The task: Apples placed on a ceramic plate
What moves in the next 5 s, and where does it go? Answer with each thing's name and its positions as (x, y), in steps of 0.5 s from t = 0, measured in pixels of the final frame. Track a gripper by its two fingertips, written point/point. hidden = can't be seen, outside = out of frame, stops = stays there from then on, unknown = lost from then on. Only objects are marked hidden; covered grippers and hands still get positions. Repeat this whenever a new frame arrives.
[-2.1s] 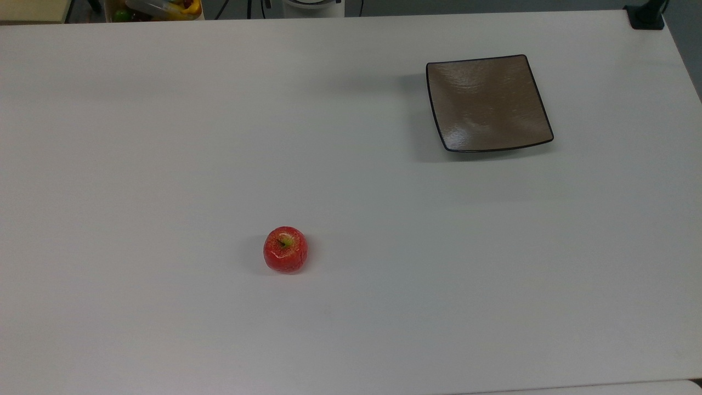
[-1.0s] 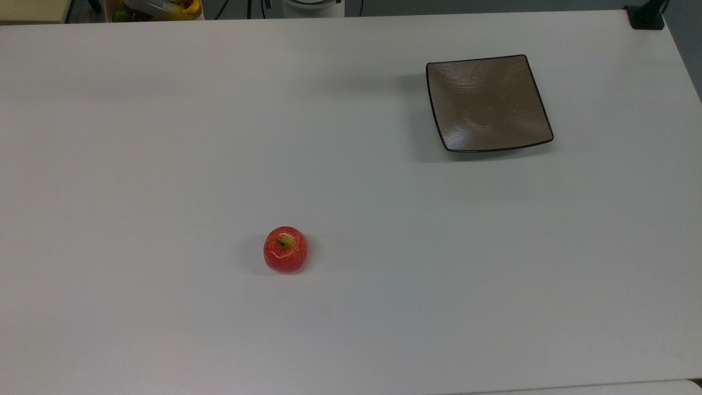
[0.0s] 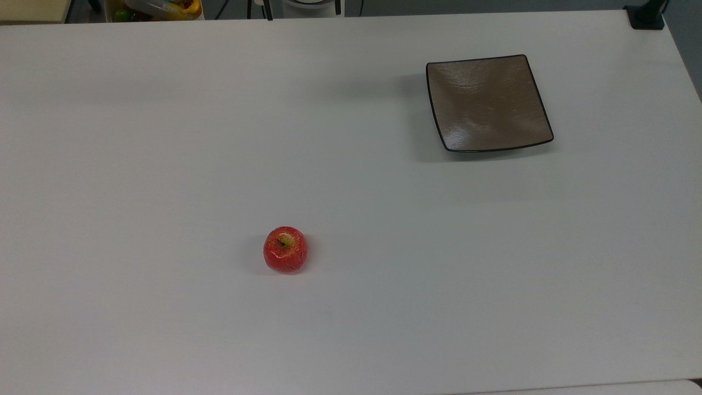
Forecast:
red apple: (285, 249) (285, 249) (285, 249) (285, 249) (285, 249) (285, 249) (285, 249) (285, 250) (278, 236) (267, 206) (280, 99)
gripper: (272, 18)/(334, 13) (252, 49)/(315, 46) (236, 109)/(301, 108) (240, 168)/(301, 167) (245, 206)/(302, 205) (248, 232)/(302, 231) (259, 248)/(311, 245) (258, 253)/(308, 249) (262, 256)/(302, 252) (247, 233)/(292, 232) (255, 106)/(303, 104)

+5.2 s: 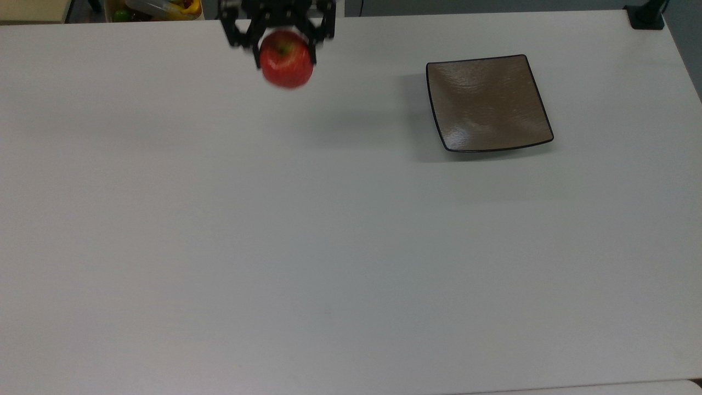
red apple: (286, 59) (336, 20) (409, 25) (472, 44) (487, 108) stops
gripper: (263, 65)/(310, 60) (312, 25)/(355, 16) (395, 19)/(432, 4) (461, 56)/(495, 42) (471, 114)/(503, 106) (473, 118)/(505, 110) (469, 116)/(510, 108) (475, 107)/(520, 102) (467, 55)/(521, 57) outside outside

